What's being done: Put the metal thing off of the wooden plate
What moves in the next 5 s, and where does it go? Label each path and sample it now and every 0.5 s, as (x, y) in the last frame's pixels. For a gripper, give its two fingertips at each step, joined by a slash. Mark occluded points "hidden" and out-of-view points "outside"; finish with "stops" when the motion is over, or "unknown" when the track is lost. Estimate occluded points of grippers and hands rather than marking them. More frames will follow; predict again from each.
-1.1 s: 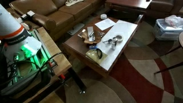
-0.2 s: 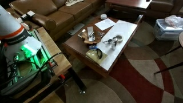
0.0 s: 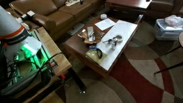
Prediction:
shiny metal clip: (92, 36) (92, 36) (92, 36) (92, 36) (92, 36) (92, 36) (92, 36) (92, 36) (93, 36) (94, 33) (96, 28)
gripper: (82, 4)/(75, 0) (87, 14)/(82, 10) (89, 16)/(83, 12) (89, 30)/(83, 26) (89, 30)/(84, 26) (88, 32)/(83, 29) (92, 34)/(87, 31) (95, 34)/(89, 33) (94, 34)/(92, 33) (95, 29)/(93, 29) (94, 26)/(92, 25)

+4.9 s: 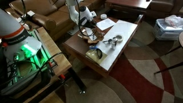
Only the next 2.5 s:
shiny metal clip: (95, 28) (101, 27) (109, 35) (106, 39) (105, 43) (106, 45)
gripper: (94, 26)/(92, 25) (102, 24)/(100, 23) (113, 35)/(110, 34) (108, 40)/(106, 39) (109, 43)/(107, 42) (109, 45)/(107, 44)

